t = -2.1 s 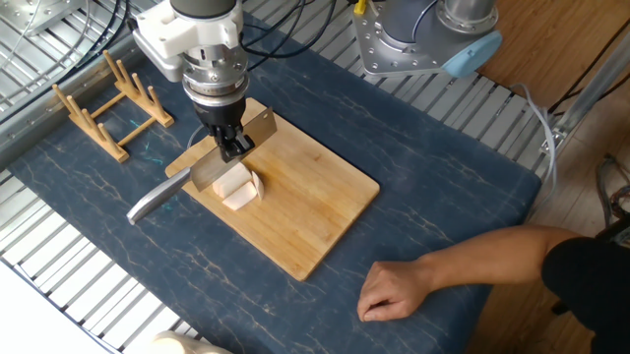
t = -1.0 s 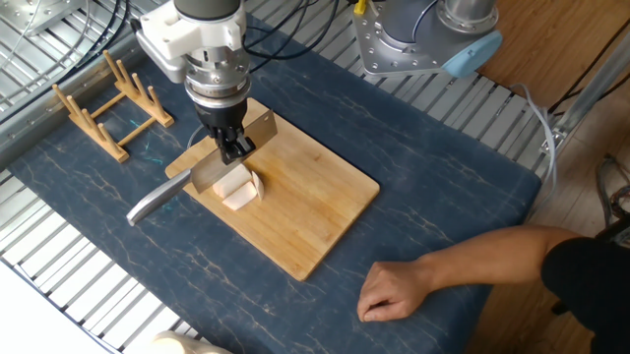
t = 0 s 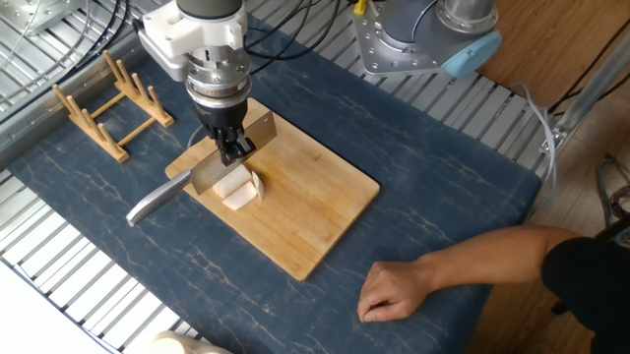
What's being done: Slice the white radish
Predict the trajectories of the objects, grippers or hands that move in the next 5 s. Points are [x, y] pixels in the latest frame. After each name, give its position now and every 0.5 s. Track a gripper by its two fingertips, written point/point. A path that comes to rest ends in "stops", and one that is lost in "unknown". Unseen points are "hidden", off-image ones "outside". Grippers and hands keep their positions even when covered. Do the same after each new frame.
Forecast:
steel cleaver: [211, 165] [211, 167] [211, 170] [211, 172] [211, 173] [211, 174] [211, 176] [211, 178] [211, 178] [212, 174] [212, 167]
gripper: [229, 164]/[228, 163] [227, 165]/[227, 165] [226, 164]/[225, 164] [225, 163]/[225, 162] [225, 165]/[224, 164] [224, 168]/[223, 168] [223, 171]/[223, 171] [224, 176]/[223, 175] [229, 176]/[229, 176] [232, 171]/[232, 170] [232, 160]/[232, 159]

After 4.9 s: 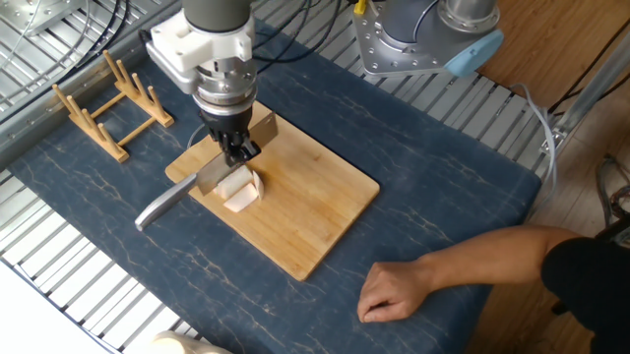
steel cleaver: [213, 168] [210, 161] [208, 155] [207, 149] [206, 144] [204, 145] [203, 150] [202, 155] [200, 160] stops
gripper: [233, 163]/[233, 163] [231, 153]/[230, 152] [228, 149]/[227, 149] [226, 145]/[225, 145] [225, 140]/[224, 140] [224, 141]/[224, 140] [222, 147]/[222, 147] [219, 156]/[219, 155] [218, 161]/[218, 160] stops

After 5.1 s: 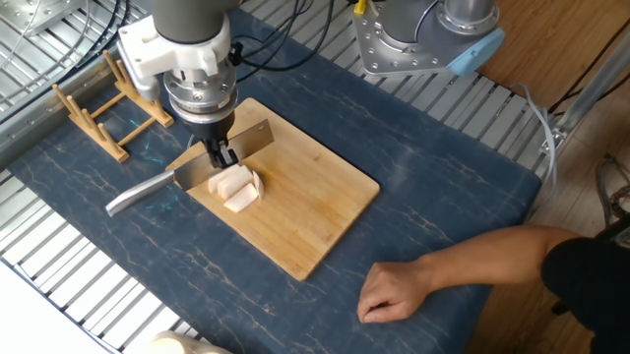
gripper: [218, 164]/[218, 164] [218, 166]/[218, 165] [218, 165]/[218, 164] [218, 167]/[217, 167] [218, 167]/[218, 166] [218, 166]/[218, 166] [217, 167]/[217, 167] [217, 168]/[216, 168] [216, 169]/[216, 168] [213, 171]/[213, 170] [211, 177]/[210, 176]

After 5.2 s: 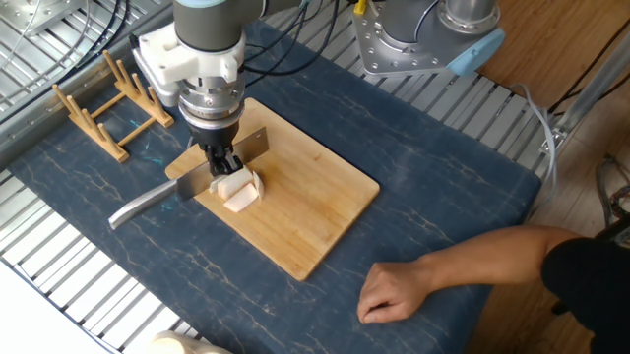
steel cleaver: [198, 174] [199, 179] [196, 189] [199, 183] [198, 182] [198, 175] [198, 175] [198, 178] [198, 176] [198, 168] [199, 166]
gripper: [211, 180]/[210, 179] [211, 187]/[211, 187] [217, 187]/[217, 187] [219, 182]/[218, 182] [218, 180]/[217, 180] [219, 174]/[218, 173] [218, 175]/[218, 174] [218, 180]/[218, 179] [218, 172]/[217, 171] [217, 164]/[217, 164] [218, 164]/[218, 164]

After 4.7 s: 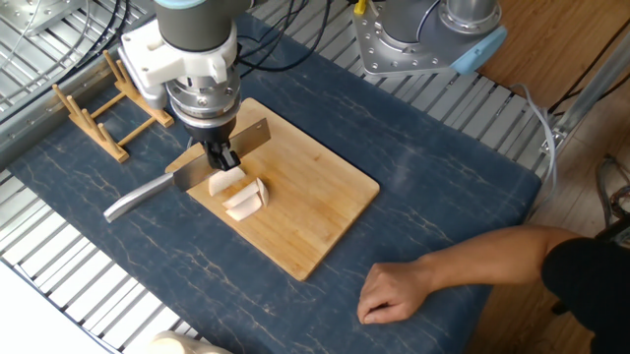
gripper: [217, 163]/[217, 163] [219, 164]/[218, 164] [220, 166]/[219, 165] [220, 166]/[220, 165] [220, 165]/[220, 165] [220, 165]/[220, 164] [220, 166]/[220, 165] [219, 170]/[219, 169] [214, 178]/[214, 178] [210, 183]/[210, 183] [215, 190]/[215, 189]

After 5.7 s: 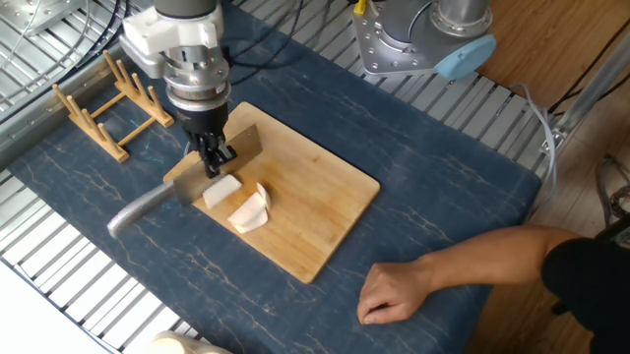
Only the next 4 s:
steel cleaver: [195, 177] [194, 164] [194, 153] [193, 154] [190, 155] [188, 156] stops
gripper: [215, 177]/[215, 177] [214, 156]/[214, 156] [213, 148]/[213, 148] [213, 151]/[212, 150] [208, 155]/[208, 154] [205, 158]/[205, 157] [205, 160]/[204, 160] stops

